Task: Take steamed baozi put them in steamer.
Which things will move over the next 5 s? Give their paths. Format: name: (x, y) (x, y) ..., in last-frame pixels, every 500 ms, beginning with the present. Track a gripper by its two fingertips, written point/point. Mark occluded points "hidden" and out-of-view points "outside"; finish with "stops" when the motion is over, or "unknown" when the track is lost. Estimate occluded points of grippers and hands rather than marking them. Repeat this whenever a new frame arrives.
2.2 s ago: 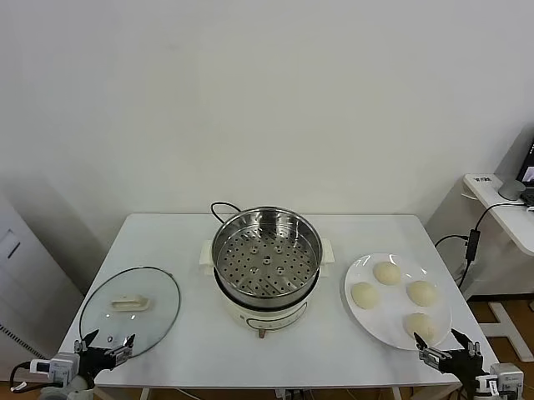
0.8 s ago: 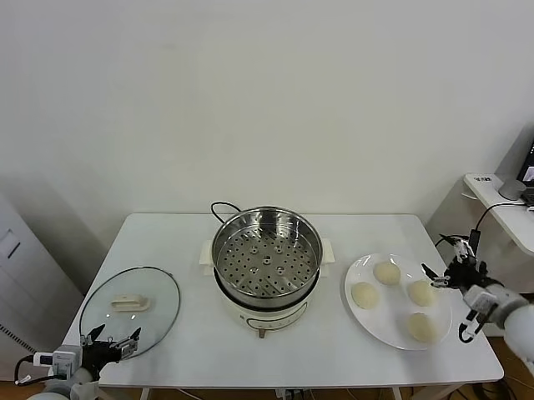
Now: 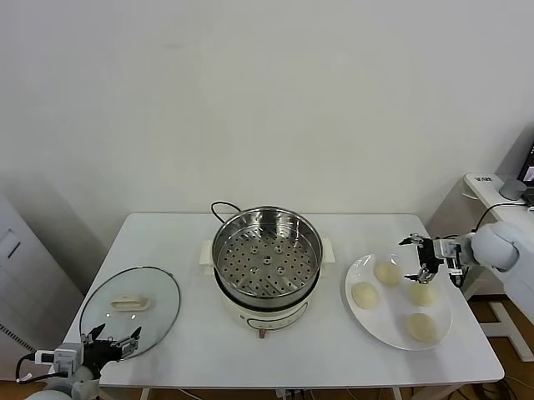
white baozi: (387, 273) (387, 273) (387, 272) (386, 263) (370, 221) (313, 194) (282, 207) (272, 227) (270, 238) stops
robot's right gripper: (404, 246)/(407, 277) (392, 257)/(400, 285) (388, 267)/(393, 283) (389, 261)/(395, 276) (365, 214)/(373, 228) (305, 190)/(319, 201) (277, 206)/(293, 212) (267, 229)/(283, 233) (262, 237)/(284, 242) (263, 222)/(293, 231) (309, 207)/(339, 224)

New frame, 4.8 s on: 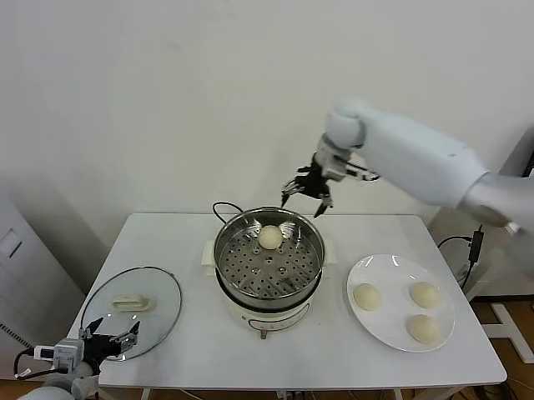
white baozi: (365, 295) (365, 295) (365, 295) (366, 295) (366, 295) (367, 296) (372, 279) (355, 245) (302, 230) (264, 239) (249, 251)
robot's right gripper: (287, 209)/(318, 221) (345, 215)/(369, 241) (372, 248)/(387, 277) (375, 272)/(388, 301) (366, 283)/(377, 311) (367, 292)/(372, 307) (374, 279)/(380, 294) (356, 238)/(361, 255) (304, 222)/(306, 239) (264, 234)/(265, 250) (252, 247)/(253, 262)

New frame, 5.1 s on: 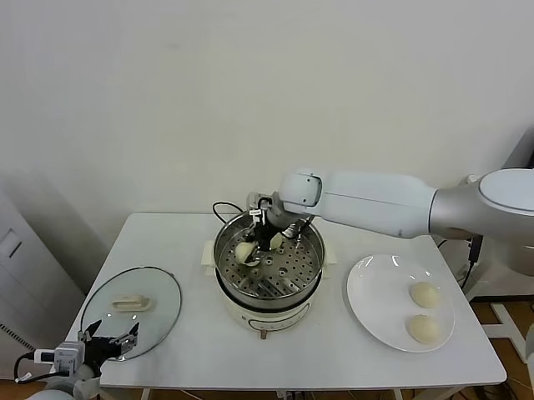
white baozi: (423, 327) (423, 327) (423, 327) (423, 327) (423, 327) (423, 327) (423, 327) (424, 326) (402, 301) (342, 242) (282, 234)
robot's right gripper: (250, 248)/(251, 263) (246, 244)/(247, 270) (280, 222)/(284, 252) (359, 243)/(369, 274) (393, 276)/(407, 307) (411, 302)/(428, 334) (420, 312)/(437, 344) (422, 323)/(430, 338) (415, 298)/(423, 312) (352, 221)/(360, 234) (279, 230)/(292, 240)

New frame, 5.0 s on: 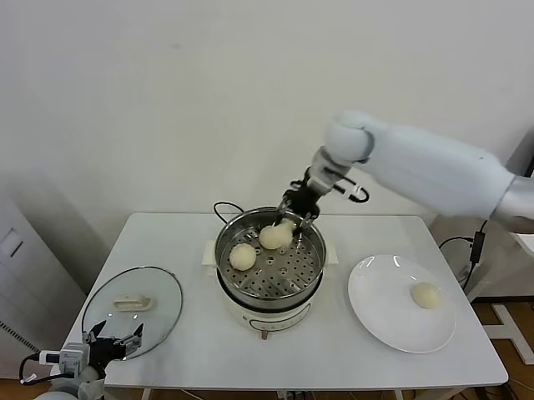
white baozi: (282, 234) (270, 265) (269, 284) stops
white baozi: (425, 294) (425, 294) (425, 294) (425, 294) (425, 294) (425, 294) (425, 294) (425, 294) (425, 294) (428, 294) (428, 282)
robot's right gripper: (279, 230)/(292, 240) (265, 269)/(280, 273) (263, 289)/(279, 290) (256, 277)/(289, 279) (303, 213)/(333, 229) (386, 209)/(408, 234) (425, 246)/(444, 273) (428, 269)/(445, 296) (422, 279)/(438, 306) (424, 291)/(434, 308) (430, 283)/(438, 297)

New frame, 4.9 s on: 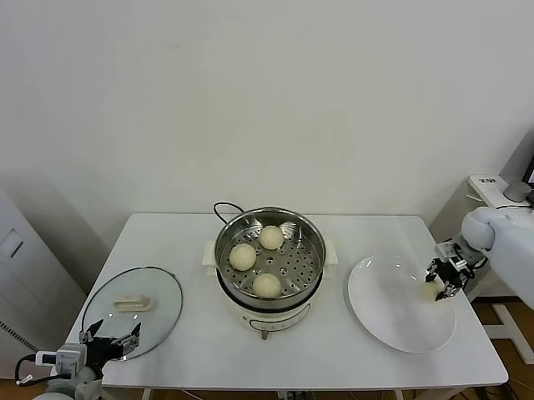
white baozi: (432, 289) (411, 254) (350, 233) (327, 243) (304, 254) (298, 260) stops
robot's left gripper: (102, 323)/(137, 325) (102, 323)/(137, 325) (102, 323)/(138, 325) (103, 323)/(139, 325) (103, 324)/(139, 326) (101, 325)/(137, 326) (101, 322)/(137, 323) (101, 314)/(137, 315) (95, 304)/(131, 310) (87, 291)/(117, 308) (114, 295)/(125, 316)
robot's right gripper: (429, 287)/(438, 301) (408, 252)/(415, 267) (353, 230)/(356, 245) (314, 233)/(315, 248) (305, 249)/(306, 264) (302, 251)/(302, 273) (297, 224)/(293, 252) (313, 183)/(298, 206) (362, 176)/(336, 188) (417, 216)/(387, 219) (433, 245)/(402, 243)

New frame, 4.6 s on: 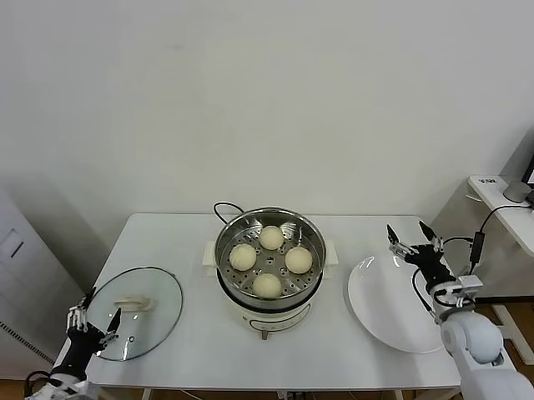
glass lid with cream handle: (131, 312) (131, 312) (131, 312) (132, 312) (128, 309) (117, 290) (126, 260) (163, 239) (209, 237) (241, 237) (259, 242)
robot's left gripper: (92, 290)/(118, 310) (117, 295)/(126, 316) (121, 289)/(127, 307) (125, 280)/(130, 299) (129, 284)/(131, 292) (117, 271)/(117, 272) (115, 229)/(116, 230) (159, 211)/(159, 213) (206, 206)/(207, 208) (243, 210)/(243, 212) (260, 215)/(260, 217)
robot's right gripper: (423, 223)/(392, 225) (433, 248)/(402, 246) (430, 255)/(400, 253) (431, 254)/(400, 252) (434, 253)/(403, 251) (438, 249)/(407, 247) (438, 247)/(407, 245) (440, 246)/(409, 245) (439, 248)/(408, 246) stops

